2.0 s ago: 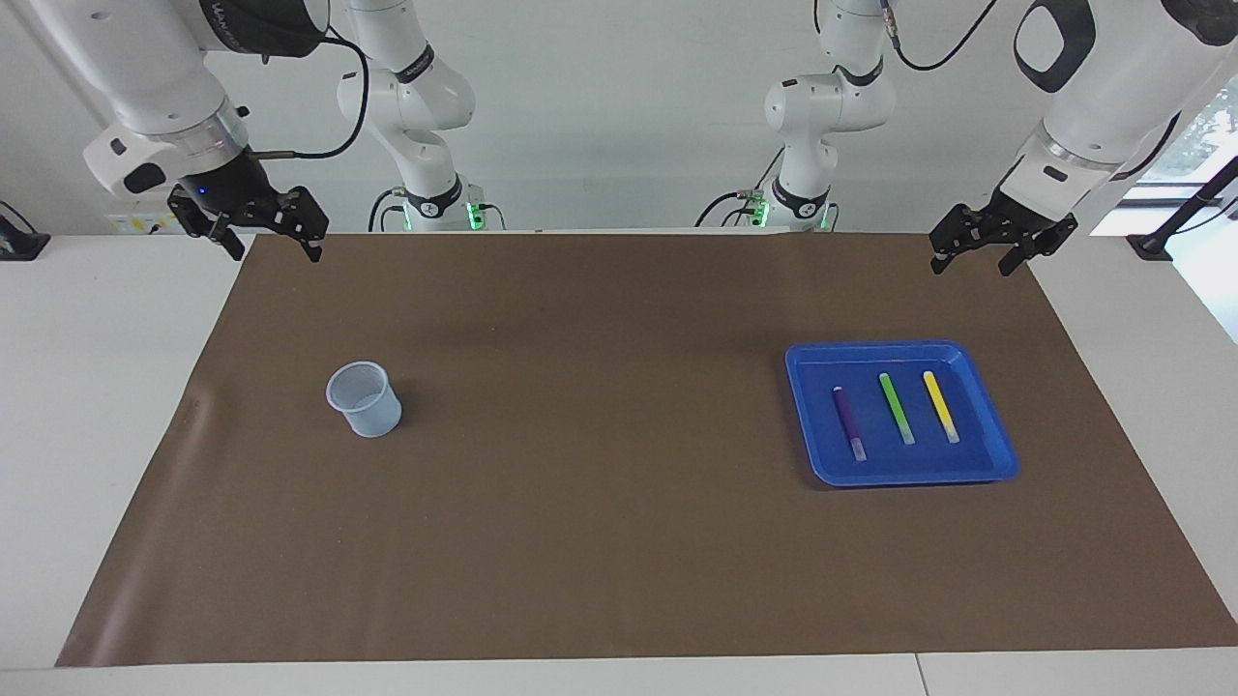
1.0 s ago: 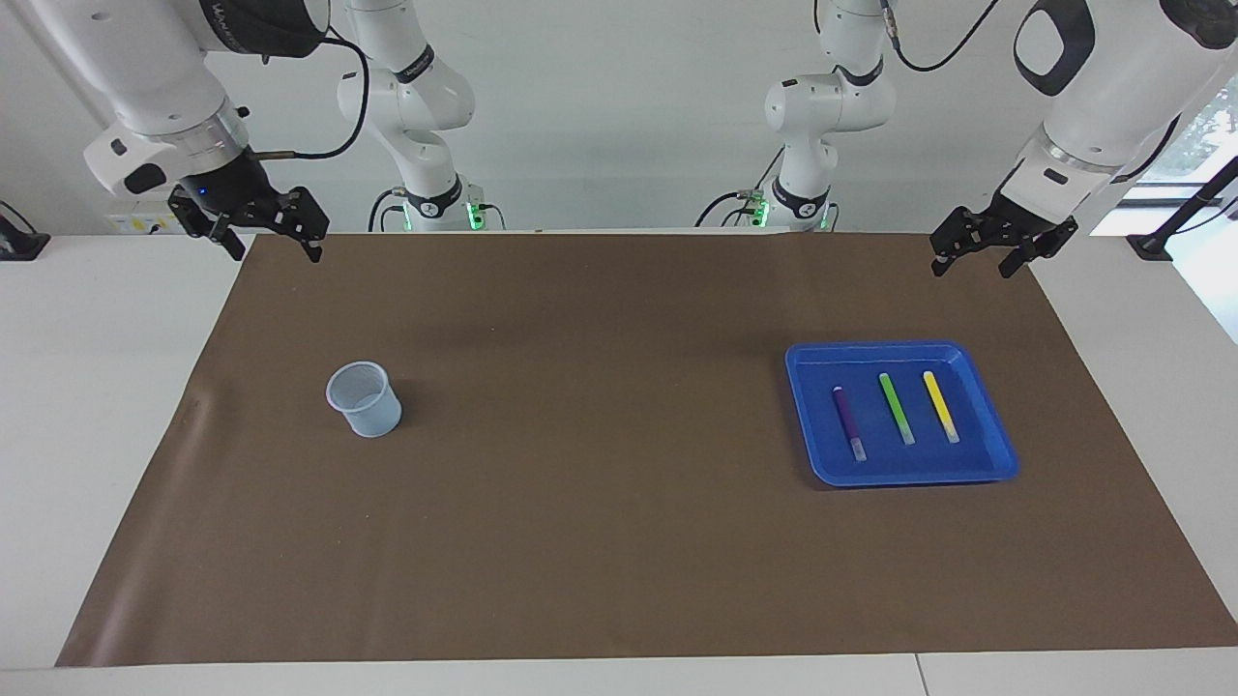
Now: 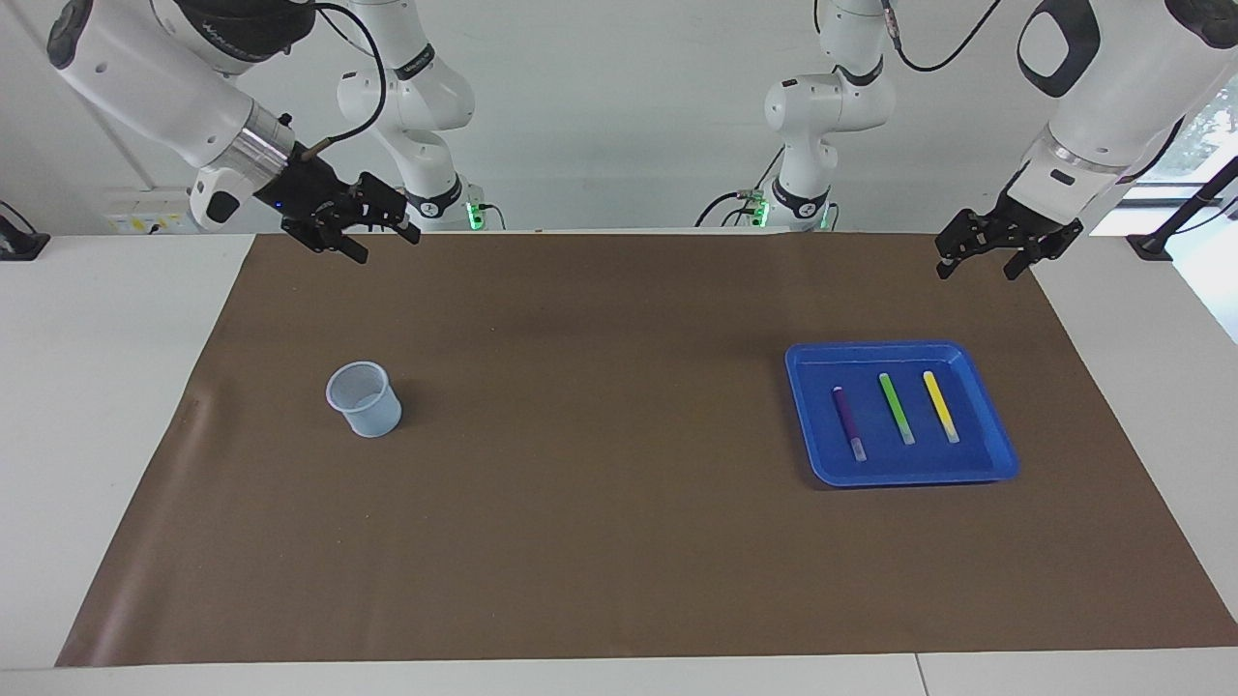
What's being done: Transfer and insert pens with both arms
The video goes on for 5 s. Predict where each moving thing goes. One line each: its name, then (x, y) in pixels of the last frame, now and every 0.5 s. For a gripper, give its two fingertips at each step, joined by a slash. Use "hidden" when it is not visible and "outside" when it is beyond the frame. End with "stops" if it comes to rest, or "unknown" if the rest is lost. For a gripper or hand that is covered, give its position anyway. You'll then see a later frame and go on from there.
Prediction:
purple pen: (849, 423) (849, 423) (849, 423) (850, 423) (852, 422) (859, 398) (824, 362) (726, 340) (631, 320) (596, 314) (594, 315)
robot's left gripper: (945, 275)/(1007, 275) (886, 334)/(946, 338) (848, 403)/(903, 405) (835, 429)/(886, 432) (847, 437)/(858, 438) (871, 418)/(881, 418) (840, 379)/(847, 376) (720, 354)/(724, 348) (640, 335)/(643, 329) (601, 327)/(603, 320) (602, 329)/(604, 322)
robot's right gripper: (368, 257)/(416, 238) (416, 255)/(452, 237) (430, 252)/(467, 232) (431, 252)/(468, 233) (431, 252)/(468, 233) (430, 251)/(468, 232) (433, 255)/(469, 236) (497, 273)/(527, 254) (533, 290)/(559, 275) (565, 294)/(589, 283) (564, 296)/(585, 286)

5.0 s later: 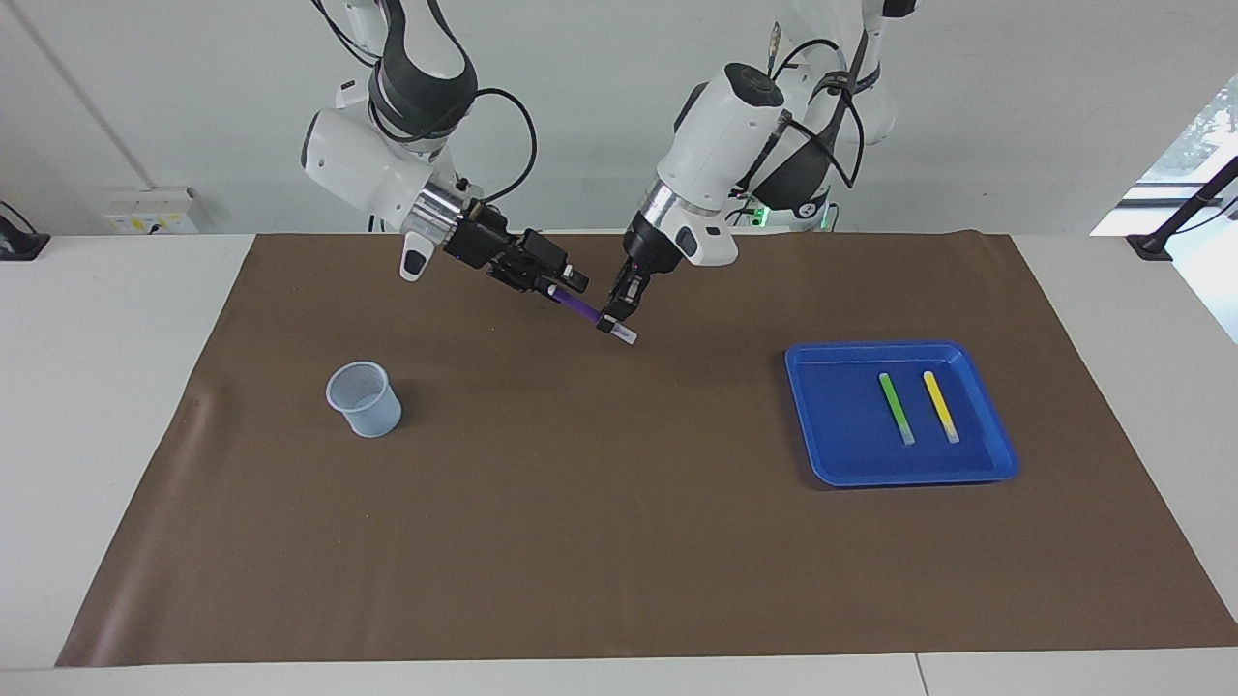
purple pen: (594, 315) (594, 315) (596, 317) (599, 318) (595, 316) (457, 332) (363, 355) (347, 373) (359, 390) (368, 400) (368, 400)
green pen: (896, 408) (896, 408) (896, 408) (896, 408) (896, 408) (896, 408) (896, 408) (896, 408) (896, 408) (895, 397) (885, 359)
robot's left gripper: (602, 329)/(604, 322) (603, 330)/(605, 323) (604, 330)/(605, 324) (608, 332)/(609, 325) (613, 332)/(625, 310) (710, 337)/(750, 318) (808, 371)/(859, 367) (869, 407)/(920, 409) (883, 419)/(912, 420) (894, 418)/(903, 418) (887, 374)/(897, 373)
robot's right gripper: (564, 296)/(585, 286) (569, 297)/(585, 289) (568, 300)/(582, 294) (573, 301)/(579, 298) (573, 300)/(579, 296) (441, 312)/(451, 307) (342, 340)/(355, 335) (329, 356)/(342, 350) (326, 362)/(357, 349) (340, 352)/(400, 324) (431, 316)/(478, 299)

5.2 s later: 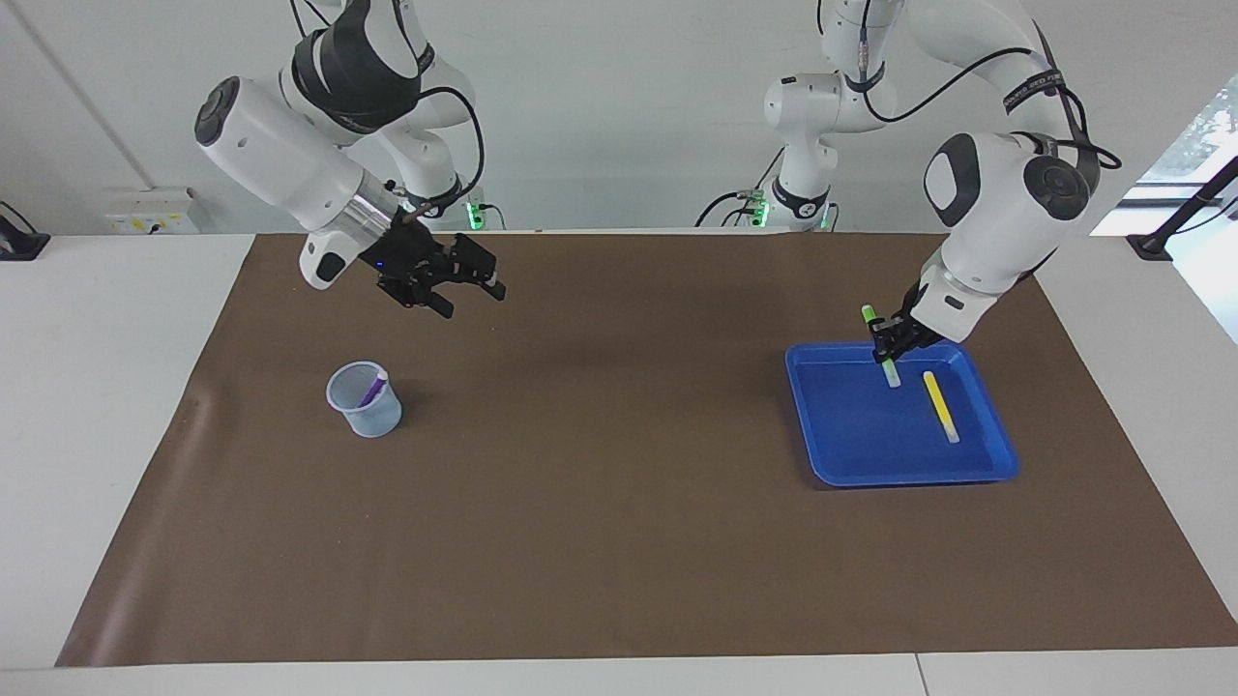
green pen: (882, 346) (795, 329) (708, 312) (655, 311) (636, 315) (628, 318) (632, 318) (634, 317) (574, 311) (434, 321) (334, 348)
robot's left gripper: (878, 359)/(887, 358) (797, 326)/(804, 321) (714, 324)/(716, 317) (656, 320)/(657, 313) (640, 329)/(641, 322) (637, 330)/(637, 323) (642, 332)/(642, 325) (641, 333)/(642, 324) (685, 343)/(708, 312) (784, 364)/(824, 347) (860, 370)/(908, 365)
robot's right gripper: (453, 312)/(501, 295) (507, 312)/(549, 298) (531, 317)/(561, 306) (578, 311)/(606, 301) (597, 305)/(622, 296) (600, 305)/(624, 297) (608, 309)/(616, 306) (608, 307)/(615, 305) (554, 302)/(563, 299) (371, 311)/(384, 306) (311, 343)/(325, 338)

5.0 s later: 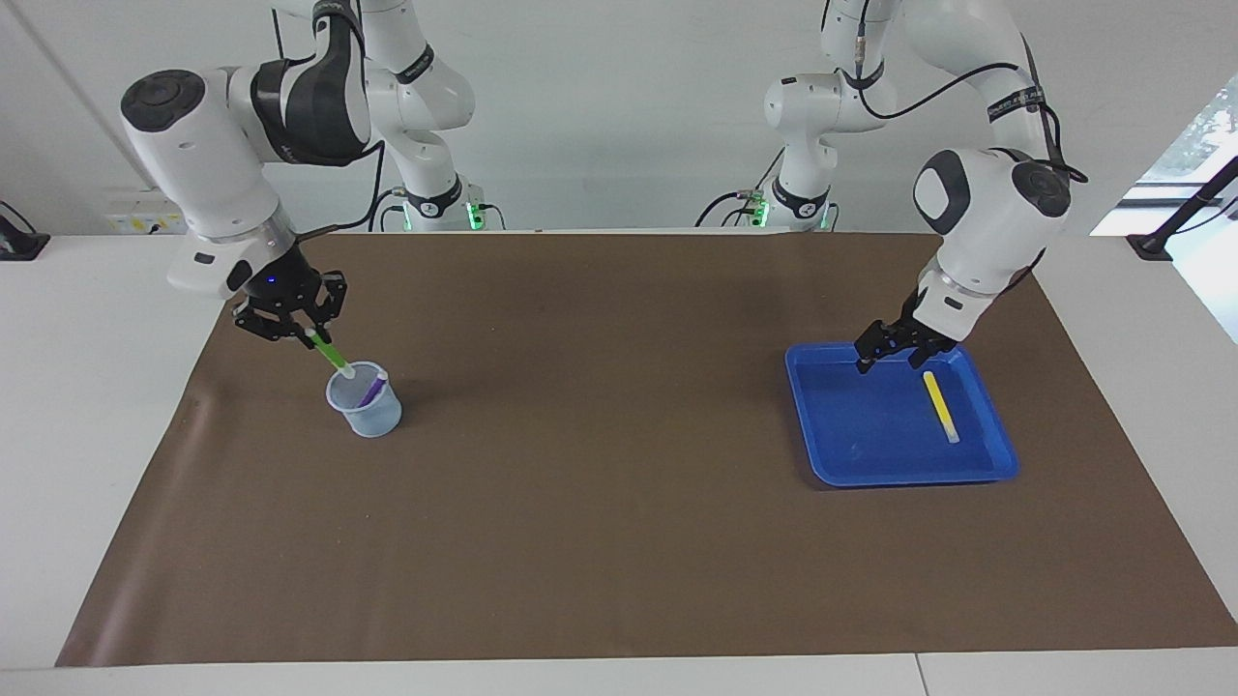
green pen: (327, 350) (344, 378) (361, 407) stops
yellow pen: (940, 406) (940, 406) (940, 406) (940, 406) (915, 388) (835, 372) (705, 354) (646, 347) (619, 340) stops
robot's left gripper: (864, 371)/(912, 366) (911, 392)/(961, 392) (914, 418)/(963, 418) (928, 422)/(950, 422) (915, 403)/(923, 402) (835, 389)/(843, 386) (715, 371)/(720, 365) (652, 365)/(654, 358) (628, 356)/(631, 349) stops
robot's right gripper: (311, 345)/(325, 340) (329, 363)/(342, 359) (307, 367)/(356, 348) (398, 333)/(449, 309) (483, 290)/(524, 274) (525, 277)/(560, 265) (562, 297)/(595, 287) (576, 303)/(606, 294) (582, 315)/(607, 307) (586, 317)/(602, 313) (592, 317)/(599, 314)

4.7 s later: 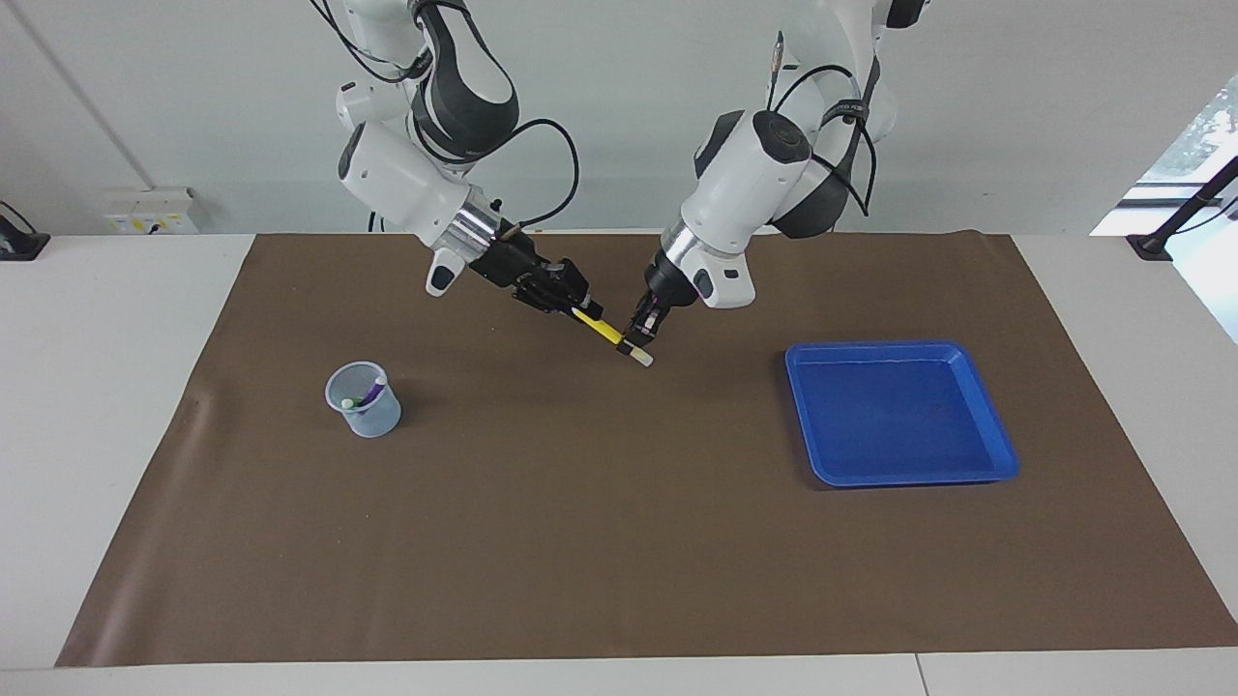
yellow pen: (611, 336) (604, 336) (554, 335) (425, 337) (347, 353) (339, 361) (349, 383) (352, 394) stops
robot's left gripper: (622, 351)/(625, 344) (620, 353)/(625, 341) (649, 353)/(684, 328) (751, 355)/(801, 345) (848, 324)/(903, 322) (907, 282)/(966, 283) (916, 261)/(977, 263) (919, 262)/(980, 263) stops
robot's right gripper: (588, 318)/(600, 314) (593, 316)/(600, 314) (562, 316)/(569, 313) (403, 318)/(414, 313) (311, 339)/(324, 334) (325, 346)/(337, 341) (302, 351)/(347, 332) (260, 268)/(333, 254) (242, 259)/(316, 251) stops

